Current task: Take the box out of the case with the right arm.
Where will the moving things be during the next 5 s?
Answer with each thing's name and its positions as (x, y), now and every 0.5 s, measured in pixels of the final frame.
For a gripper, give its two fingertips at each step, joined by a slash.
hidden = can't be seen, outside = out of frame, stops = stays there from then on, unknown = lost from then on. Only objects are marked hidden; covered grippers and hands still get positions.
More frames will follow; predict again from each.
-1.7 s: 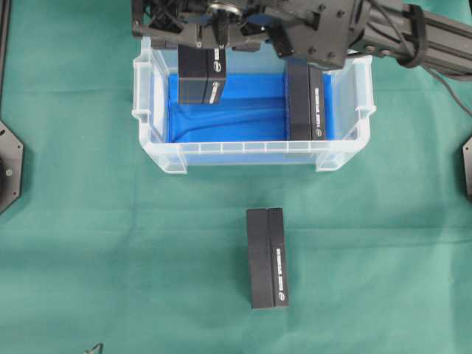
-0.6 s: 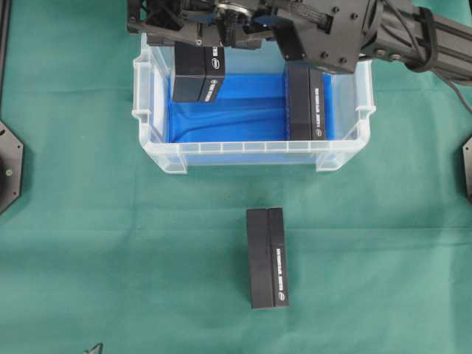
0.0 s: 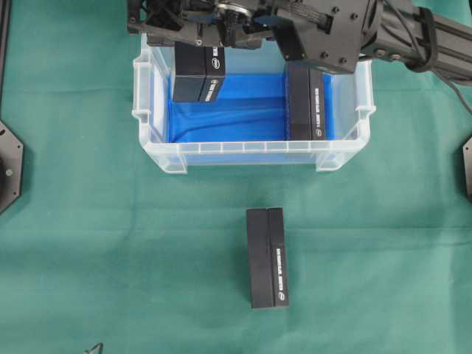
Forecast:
black RealSense box: (198, 31) (198, 31) (198, 31) (198, 31) (198, 46) (196, 103) (199, 166) (205, 219) (208, 250) (204, 245) (202, 251)
robot's right gripper: (169, 18)/(218, 26) (169, 17)/(219, 25) (169, 18)/(218, 26) (169, 17)/(219, 25) (168, 22)/(218, 30) (168, 94)/(219, 100) (174, 186)/(227, 190) (178, 213)/(230, 216) (185, 243)/(231, 246) (186, 242)/(224, 246) (186, 246)/(223, 251)

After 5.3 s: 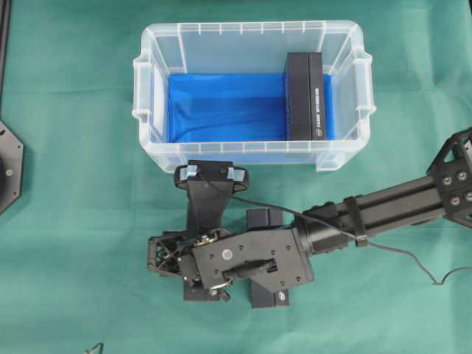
robot's right gripper: (183, 246)/(225, 252) (180, 244)/(228, 250) (185, 216)/(241, 222) (185, 205)/(241, 208) (273, 207)/(332, 209) (376, 204)/(433, 205) (420, 200)/outside (418, 180)/outside (427, 86)/outside (428, 62)/outside (398, 65)/(449, 65)

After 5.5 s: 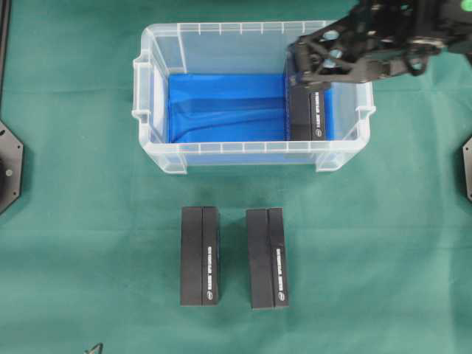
robot's right gripper: (307, 69)/(358, 65) (293, 75)/(344, 71) (293, 76)/(344, 71) (291, 76)/(346, 71) (291, 74)/(346, 72) (290, 75)/(346, 72) (290, 74)/(346, 72) (289, 76)/(345, 73) (288, 87)/(340, 85) (284, 96)/(333, 95) (281, 99)/(328, 99)

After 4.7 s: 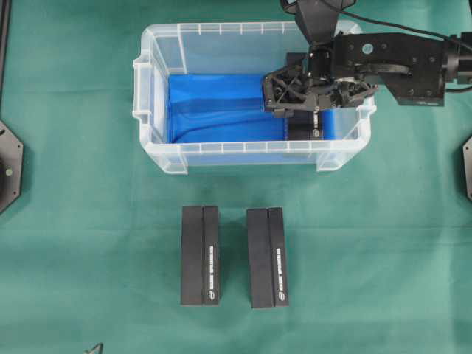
black RealSense box: (305, 100) (306, 100) (307, 100) (309, 92) (318, 70) (328, 53) (331, 48) (331, 49) (331, 49) (332, 51) (339, 81)
robot's right gripper: (283, 99)/(331, 98) (283, 98)/(327, 99) (286, 97)/(322, 98) (291, 93)/(327, 94) (304, 54)/(347, 56) (308, 34)/(354, 35) (312, 30)/(360, 31) (312, 30)/(360, 32) (312, 30)/(360, 31) (312, 30)/(360, 32) (324, 69)/(373, 66)

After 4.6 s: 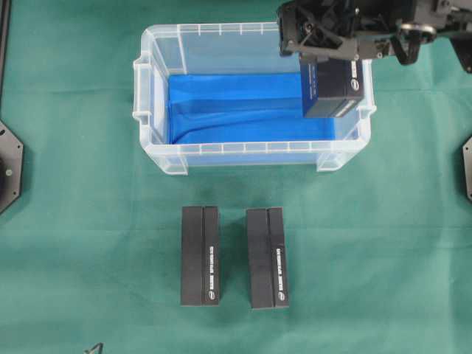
black RealSense box: (332, 52) (342, 92) (351, 163) (356, 216) (351, 233) (341, 241) (331, 249) (330, 251) stops
robot's right gripper: (312, 33)/(360, 34) (325, 82)/(375, 79) (329, 150)/(379, 147) (345, 220)/(395, 216) (333, 237)/(379, 235) (325, 242)/(364, 244) (319, 242)/(356, 244) (311, 244)/(360, 246) (308, 245)/(359, 248) (328, 219)/(389, 221) (338, 208)/(399, 209)

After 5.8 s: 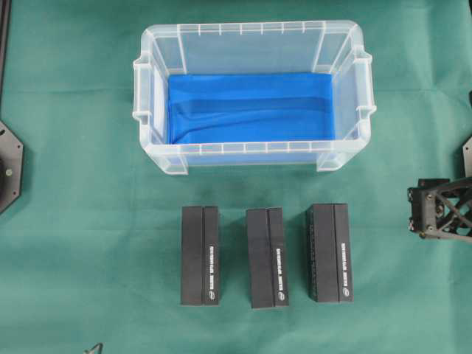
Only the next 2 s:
robot's right gripper: (418, 193)/outside (412, 135)/(471, 136) (406, 63)/(463, 64) (409, 56)/(465, 57) (409, 57)/(465, 58)

